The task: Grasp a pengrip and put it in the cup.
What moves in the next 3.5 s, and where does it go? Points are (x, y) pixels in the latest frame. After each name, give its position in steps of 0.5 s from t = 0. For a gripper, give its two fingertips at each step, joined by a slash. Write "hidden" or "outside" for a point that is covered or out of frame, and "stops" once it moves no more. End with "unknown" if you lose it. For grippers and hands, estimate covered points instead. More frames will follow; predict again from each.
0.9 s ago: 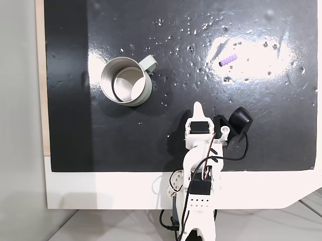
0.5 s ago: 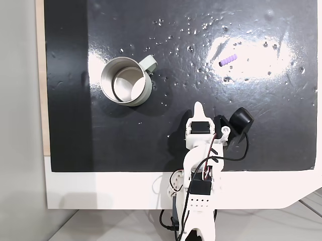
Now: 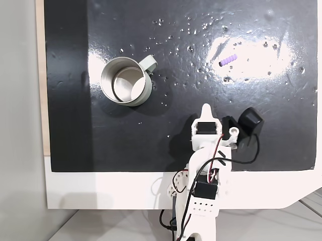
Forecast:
gripper: (211, 105)/(211, 105) (237, 81)/(237, 78) (242, 66)/(239, 49) (234, 66)/(231, 51) (232, 64)/(231, 58) (226, 68)/(226, 67) (178, 65)/(177, 65) (125, 79)/(125, 78)

